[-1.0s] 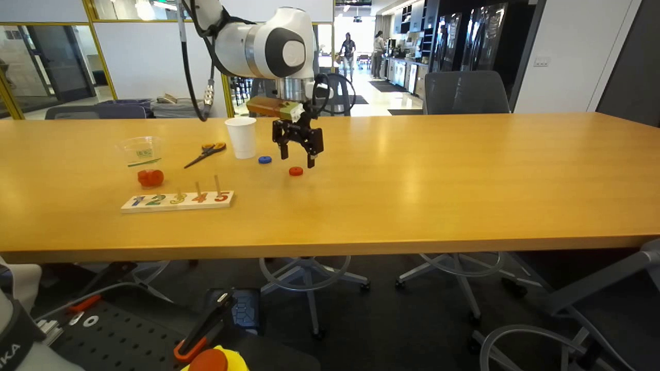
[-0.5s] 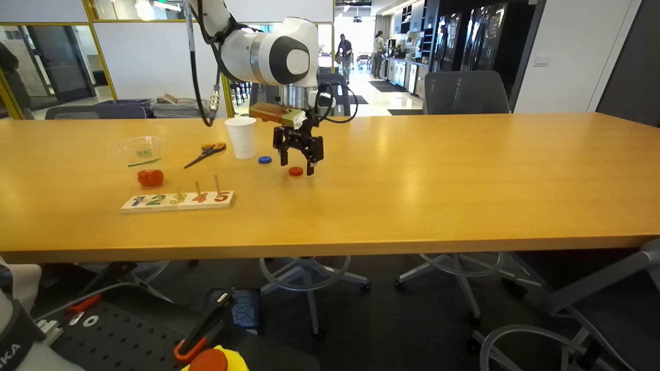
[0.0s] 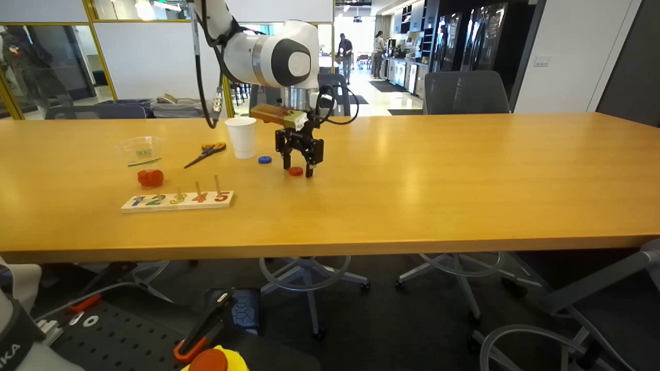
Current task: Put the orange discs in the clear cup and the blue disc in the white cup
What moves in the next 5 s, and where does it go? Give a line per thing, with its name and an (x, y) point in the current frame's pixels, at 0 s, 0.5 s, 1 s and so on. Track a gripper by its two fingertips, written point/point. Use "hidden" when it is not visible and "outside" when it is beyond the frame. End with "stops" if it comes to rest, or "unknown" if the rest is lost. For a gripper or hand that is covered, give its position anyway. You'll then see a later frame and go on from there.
orange disc: (296, 171) (296, 171) (287, 162) (239, 137) (170, 128) (153, 147) (144, 170) (148, 183) stops
gripper: (309, 177)/(288, 169) (306, 173)/(295, 170) (295, 164)/(284, 161) (249, 138)/(236, 136) (183, 129)/(167, 127) (147, 135)/(129, 133) (150, 141)/(121, 137) (178, 138)/(140, 133) (225, 137)/(189, 135) (262, 152)/(231, 152) (276, 153)/(246, 156)

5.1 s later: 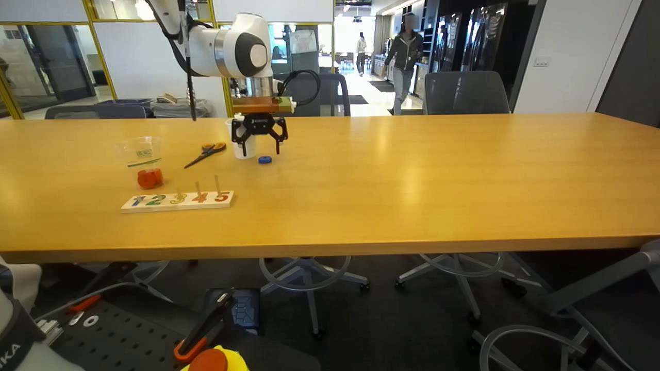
blue disc: (265, 160) (266, 159) (268, 159) (267, 149) (265, 132) (263, 115) (254, 117) (244, 120) hidden hidden hidden
gripper: (277, 154)/(247, 156) (280, 157)/(251, 159) (276, 160)/(259, 161) (282, 157)/(269, 158) (288, 128)/(274, 129) (273, 115)/(260, 116) (254, 116)/(240, 115) (252, 123)/(237, 122) (261, 122)/(231, 120) (265, 112)/(229, 109) (258, 82)/(214, 78)

